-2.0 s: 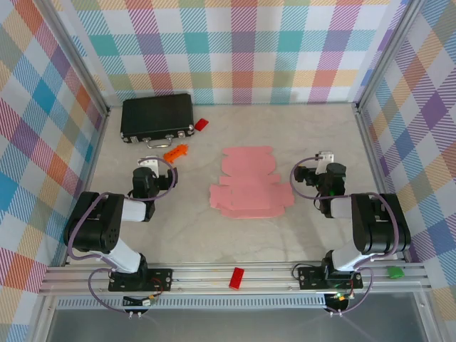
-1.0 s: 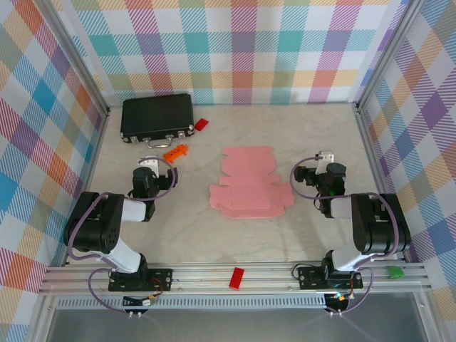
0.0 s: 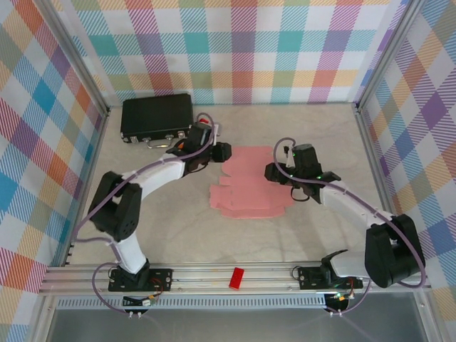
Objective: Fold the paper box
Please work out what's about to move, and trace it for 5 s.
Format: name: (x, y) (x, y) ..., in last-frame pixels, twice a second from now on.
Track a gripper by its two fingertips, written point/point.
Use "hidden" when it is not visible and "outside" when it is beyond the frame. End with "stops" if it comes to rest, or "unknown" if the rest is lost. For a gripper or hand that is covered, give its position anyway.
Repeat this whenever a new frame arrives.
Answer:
pink paper box: (251, 184) (246, 184) (241, 185) (239, 185) (240, 185) (241, 185) (238, 189) stops
robot's left gripper: (221, 149)/(228, 149) (245, 153)/(245, 153) (238, 162)/(238, 162) (220, 187)/(220, 187) (236, 196)/(236, 196) (225, 186)/(225, 186) (224, 200)/(224, 200) (222, 183)/(224, 183) (206, 156)/(214, 154) (209, 156)/(217, 154) (215, 158)/(221, 157)
robot's right gripper: (267, 171)/(280, 173) (253, 195)/(253, 195) (255, 198)/(255, 199) (256, 177)/(257, 177) (245, 165)/(248, 166) (251, 170)/(252, 170) (243, 171)/(245, 171) (243, 170)/(245, 171) (238, 177)/(240, 177) (238, 181)/(239, 181) (238, 182)/(239, 182)

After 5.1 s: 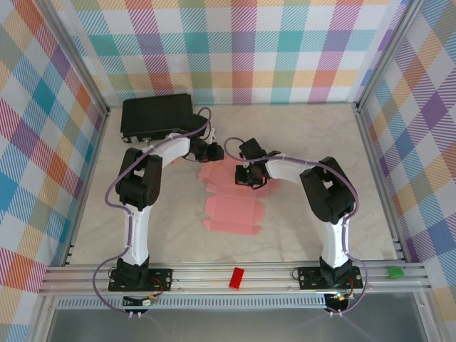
robot's left gripper: (216, 159)/(221, 158) (216, 159)/(222, 158) (217, 155)/(223, 155) (226, 157)/(230, 157) (227, 159)/(232, 159) (221, 147)/(225, 147) (235, 164)/(235, 164) (234, 176)/(234, 176) stops
robot's right gripper: (238, 182)/(239, 182) (238, 182)/(239, 182) (237, 182)/(238, 182) (237, 182)/(238, 182) (237, 181)/(238, 182) (242, 168)/(244, 168) (265, 159)/(272, 161) (264, 162)/(273, 164) (263, 161)/(272, 163) (267, 159)/(276, 161) (263, 157)/(272, 160)

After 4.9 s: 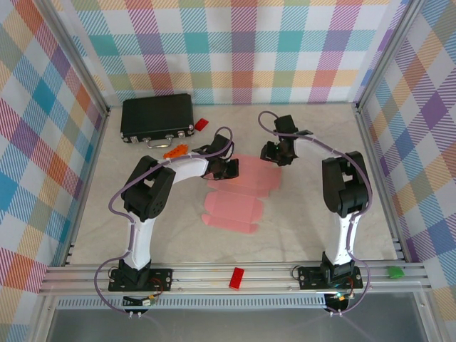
robot's left gripper: (235, 174)/(235, 174) (235, 174)/(235, 174) (235, 174)/(235, 174) (235, 174)/(236, 174) (231, 173)/(235, 173) (204, 180)/(216, 178) (206, 189)/(217, 187) (214, 185)/(220, 184) (222, 185)/(228, 185) (218, 181)/(226, 180) (230, 175)/(231, 175)
robot's right gripper: (264, 158)/(273, 160) (259, 156)/(267, 158) (251, 157)/(259, 160) (249, 156)/(257, 159) (252, 149)/(259, 152) (245, 173)/(248, 174) (245, 184)/(245, 184) (244, 186)/(245, 186) (244, 186)/(244, 186) (244, 181)/(246, 182) (263, 180)/(267, 180)

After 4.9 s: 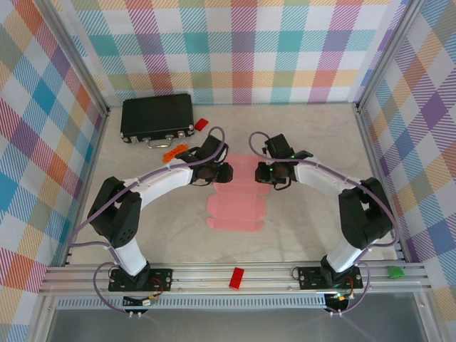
robot's left gripper: (223, 175)/(229, 176) (236, 188)/(236, 188) (236, 189)/(237, 189) (237, 189)/(237, 189) (237, 189)/(237, 189) (237, 188)/(237, 188) (238, 183)/(238, 183) (228, 194)/(228, 194) (222, 202)/(222, 202) (218, 198)/(218, 198) (217, 197)/(217, 197)
robot's right gripper: (259, 177)/(262, 178) (268, 186)/(276, 188) (264, 189)/(273, 192) (259, 188)/(266, 191) (251, 185)/(256, 187) (248, 186)/(253, 188) (253, 170)/(258, 171) (244, 155)/(247, 155) (245, 166)/(248, 167) (254, 177)/(258, 178) (251, 148)/(263, 148)

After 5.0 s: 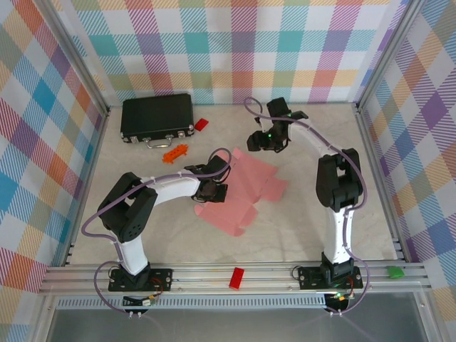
pink paper box: (239, 192) (239, 192) (239, 192) (239, 192) (239, 191) (239, 190) (240, 189) (247, 182) (247, 177) (244, 176) (242, 174)
robot's left gripper: (217, 197)/(217, 197) (218, 197)/(218, 197) (218, 197)/(218, 197) (218, 196)/(218, 196) (218, 196)/(219, 196) (219, 196)/(219, 196) (219, 196)/(219, 196) (227, 189)/(227, 189) (222, 187)/(227, 187) (218, 197)/(219, 197) (222, 194)/(223, 194)
robot's right gripper: (251, 149)/(262, 148) (255, 159)/(266, 155) (254, 164)/(264, 160) (252, 167)/(260, 164) (252, 163)/(258, 160) (253, 161)/(257, 158) (255, 160)/(255, 159) (255, 152)/(255, 151) (254, 147)/(254, 147) (250, 147)/(250, 147) (244, 149)/(244, 149)

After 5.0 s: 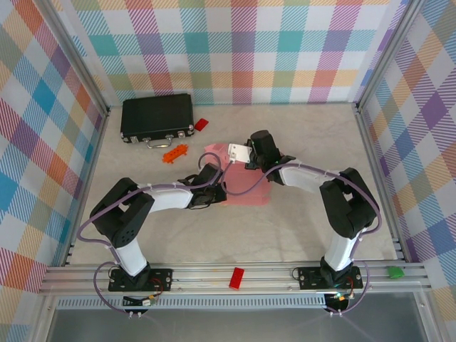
robot's left gripper: (222, 194)/(222, 194) (223, 193)/(223, 193) (216, 189)/(218, 188) (176, 164)/(182, 161) (176, 153)/(181, 150) (192, 154)/(196, 153) (202, 160)/(206, 159) (206, 164)/(209, 163) (209, 164)/(212, 164) (212, 164)/(214, 164) (213, 164)/(217, 164)
robot's right gripper: (244, 149)/(245, 149) (243, 151)/(243, 150) (242, 149)/(242, 149) (239, 149)/(240, 149) (234, 153)/(234, 152) stops

